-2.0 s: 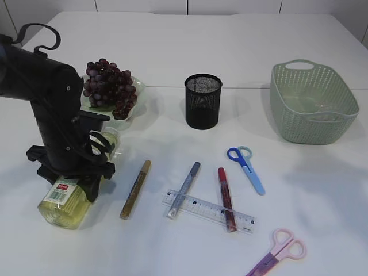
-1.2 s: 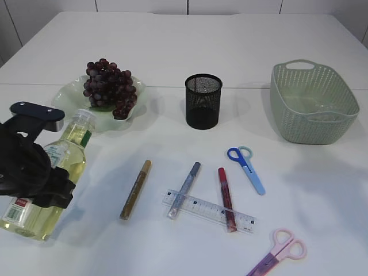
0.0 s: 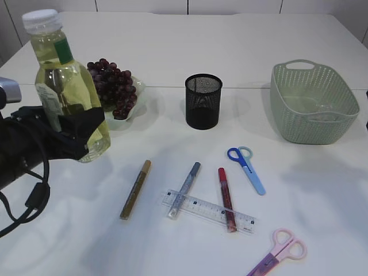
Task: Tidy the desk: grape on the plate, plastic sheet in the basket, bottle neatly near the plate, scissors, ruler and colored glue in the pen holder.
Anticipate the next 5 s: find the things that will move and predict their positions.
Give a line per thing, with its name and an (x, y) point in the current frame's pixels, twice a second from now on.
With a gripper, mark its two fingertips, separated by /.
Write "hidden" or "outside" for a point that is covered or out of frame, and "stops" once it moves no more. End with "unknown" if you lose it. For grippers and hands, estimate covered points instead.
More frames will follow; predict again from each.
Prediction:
bottle of yellow liquid: (70, 94) (72, 108) (88, 123) (92, 125) (91, 123) (93, 126) (93, 127) stops
robot's left gripper: (82, 108)/(104, 114) (81, 121)/(103, 123) (95, 134)/(116, 137) (96, 132)/(116, 134) (96, 131)/(119, 135) (96, 131)/(124, 136) (88, 121)/(117, 127) (70, 73)/(101, 77) (44, 72)/(75, 76) (11, 149)/(43, 148) outside/(21, 175)
robot's right gripper: outside outside outside outside outside outside outside outside outside outside (340, 118)/outside

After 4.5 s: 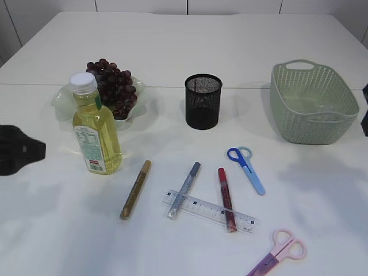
blue scissors: (246, 168) (246, 168) (246, 168) (246, 168) (246, 168) (246, 168) (246, 168) (245, 165) (243, 159) (241, 153) (229, 108)
robot's left gripper: (10, 153)/(43, 152) outside/(21, 174) outside/(32, 187) outside/(26, 182) outside/(17, 184) outside/(17, 184) outside/(17, 184) outside/(16, 184) outside/(16, 184) outside/(16, 184) outside/(15, 187)
robot's right gripper: outside (337, 117)/outside (271, 117)/(302, 114) (248, 144)/(274, 139) (241, 159)/(264, 154) (234, 163)/(255, 158) (234, 169)/(255, 164) (235, 171)/(253, 166) (239, 169)/(248, 167) (235, 166)/(243, 164) (234, 107)/(241, 108)

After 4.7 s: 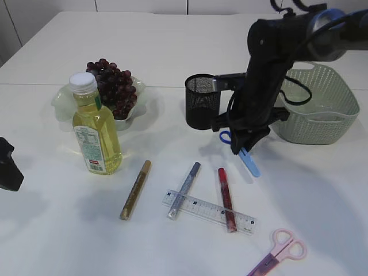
blue scissors: (240, 151) (223, 84) (203, 54) (197, 50) (195, 61) (203, 92) (200, 94) stops
robot's left gripper: outside/(16, 184) outside/(13, 190) outside/(5, 200) outside/(3, 202) outside/(2, 204) outside/(2, 204) outside/(5, 199) outside/(14, 182) outside/(16, 177) outside/(16, 175) outside/(17, 174)
robot's right gripper: (236, 150)/(244, 148) (224, 82)/(230, 84) (196, 41)/(200, 42) (193, 51)/(198, 49) (193, 60)/(198, 58) (193, 53)/(200, 51) (243, 56)/(255, 57) (297, 70)/(314, 71) (317, 178)/(337, 179) (274, 217)/(297, 224) (267, 220)/(288, 228)

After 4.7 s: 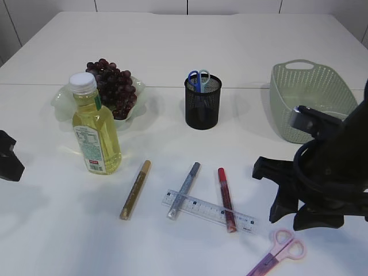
pink scissors: (277, 255) (277, 255) (277, 255) (277, 255) (277, 255) (277, 255) (277, 255) (276, 255) (274, 255) (276, 252) (275, 241)
robot's right gripper: (270, 220)/(292, 228) (268, 226)/(289, 239) (277, 239)/(298, 255) (273, 245)/(296, 266) (270, 246)/(293, 266) (267, 242)/(289, 263) (268, 249)/(290, 269) (264, 249)/(285, 269) (267, 253)/(280, 265) (269, 254)/(281, 263) (269, 247)/(281, 255)

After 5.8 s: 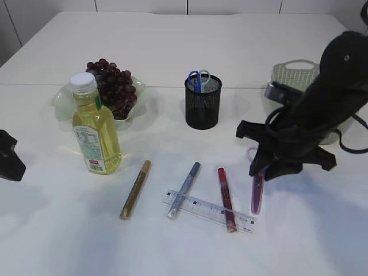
pink scissors: (258, 178) (249, 98) (231, 55) (203, 47) (203, 53) (203, 59) (205, 89) (201, 98) (201, 98) (201, 98) hidden
robot's left gripper: outside/(19, 173) outside/(17, 177) outside/(15, 183) outside/(13, 192) outside/(11, 195) outside/(11, 195) outside/(11, 196) outside/(11, 196) outside/(10, 197) outside/(7, 203) outside/(10, 197)
robot's right gripper: (252, 175)/(263, 179) (244, 90)/(254, 93) (226, 46)/(235, 48) (199, 41)/(206, 41) (199, 47)/(207, 46) (199, 53)/(206, 52) (194, 61)/(206, 59) (198, 50)/(211, 50) (249, 49)/(267, 46) (221, 113)/(239, 106) (186, 156)/(200, 142)

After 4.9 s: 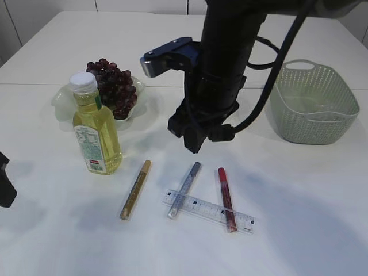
clear plastic ruler: (209, 212) (209, 212) (209, 212) (209, 212) (209, 212) (209, 212) (210, 210) (210, 209) (206, 206) (218, 170) (222, 114)
robot's left gripper: outside/(8, 201) outside/(16, 187) outside/(18, 183) stops
robot's right gripper: (190, 148)/(204, 135) (204, 219)/(215, 198) (190, 206)/(198, 185) (189, 208)/(198, 184) (189, 218)/(198, 194) (188, 220)/(197, 196) (189, 215)/(197, 194) (190, 211)/(195, 196) (187, 209)/(193, 194) (201, 172)/(210, 163) (202, 94)/(211, 90)

